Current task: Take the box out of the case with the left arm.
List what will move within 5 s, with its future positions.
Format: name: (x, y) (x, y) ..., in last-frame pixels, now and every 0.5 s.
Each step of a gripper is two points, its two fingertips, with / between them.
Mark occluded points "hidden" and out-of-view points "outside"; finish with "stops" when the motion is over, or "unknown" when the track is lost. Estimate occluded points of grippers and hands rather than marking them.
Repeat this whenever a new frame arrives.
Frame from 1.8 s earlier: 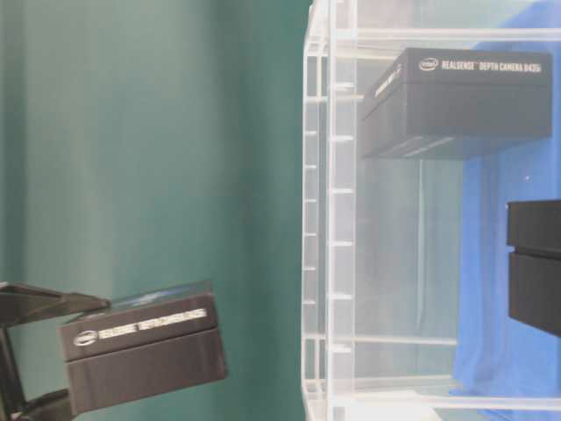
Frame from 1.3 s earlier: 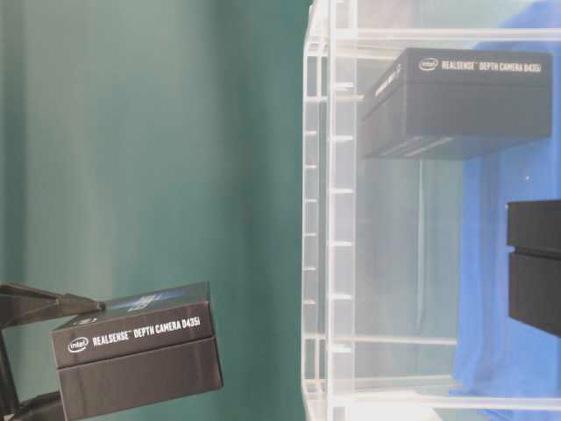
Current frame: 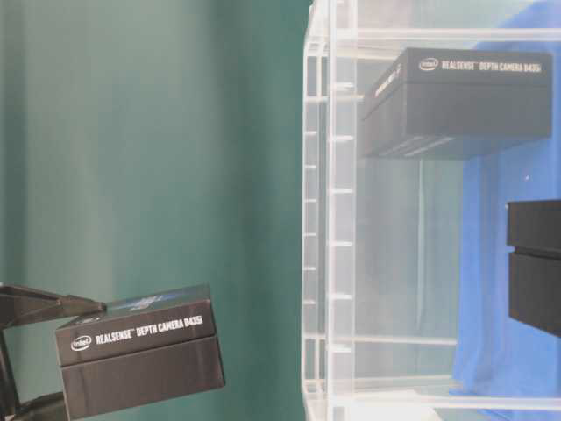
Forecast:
black RealSense camera box: (140, 352) (125, 408) (123, 417) hidden hidden hidden hidden hidden hidden hidden hidden
robot's left gripper: (112, 382)/(93, 306) outside/(81, 344) outside outside outside outside outside outside outside outside outside

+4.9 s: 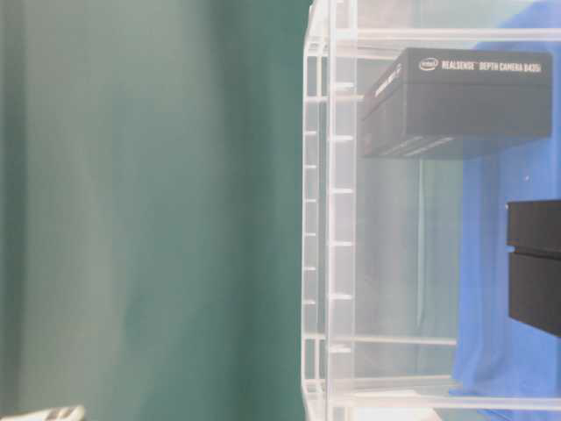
robot's left gripper: outside outside outside outside outside outside outside (236, 374)/(221, 271) (257, 237)/(239, 136) (286, 169)/(270, 67) (295, 163)/(279, 58)

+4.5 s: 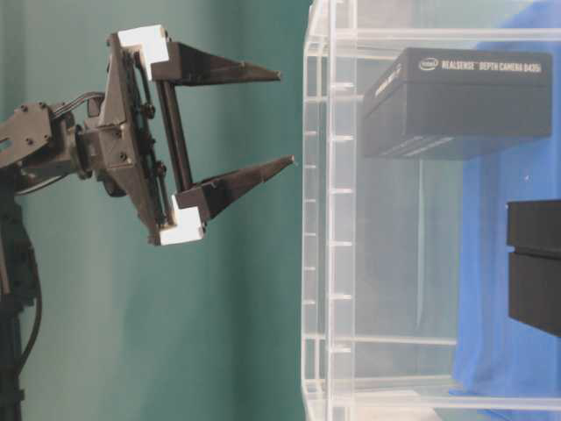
black RealSense camera box: (457, 103) (457, 103) (457, 103) (457, 103) (457, 103) (457, 103) (457, 104) (457, 106) (457, 108) (457, 109) (443, 105)
robot's left gripper: (286, 169)/(270, 67) (295, 163)/(279, 58) (296, 163)/(281, 58) (297, 163)/(282, 58) (310, 167)/(298, 62) (363, 174)/(355, 71) (389, 171)/(379, 69) (409, 175)/(400, 74) (410, 175)/(401, 73) (413, 160)/(404, 84) (409, 153)/(400, 76)

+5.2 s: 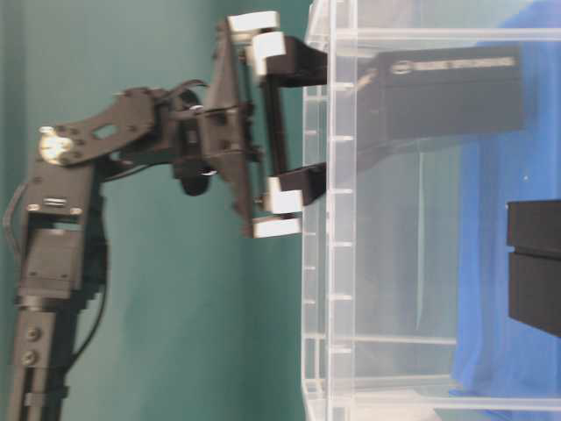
black RealSense camera box: (433, 101) (241, 90) (175, 94) (141, 102) (140, 102) (140, 102) (118, 77) (84, 22) (88, 10) (145, 0) (435, 0)
robot's left gripper: (382, 150)/(373, 72) (205, 146)/(185, 66) (136, 160)/(113, 79) (135, 161)/(112, 80) (135, 161)/(112, 81) (135, 161)/(111, 80) (118, 145)/(90, 51) (67, 127)/outside (17, 128)/outside (132, 96)/outside (378, 70)/outside

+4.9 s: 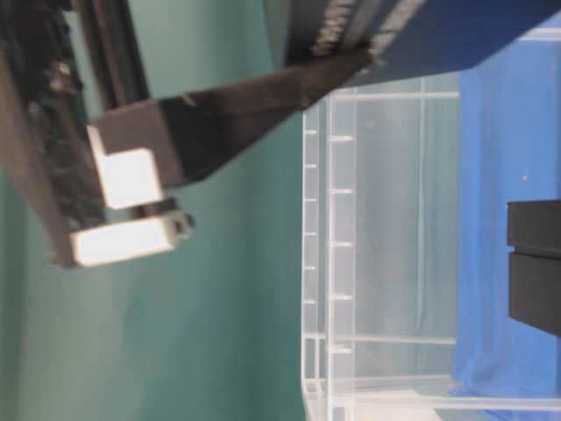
black RealSense camera box: (412, 0) (548, 0) (559, 18) stops
robot's left gripper: (357, 67)/outside (521, 108)/outside outside outside outside outside (460, 96)/outside (278, 89)/outside (236, 166)/outside outside/(123, 312) outside

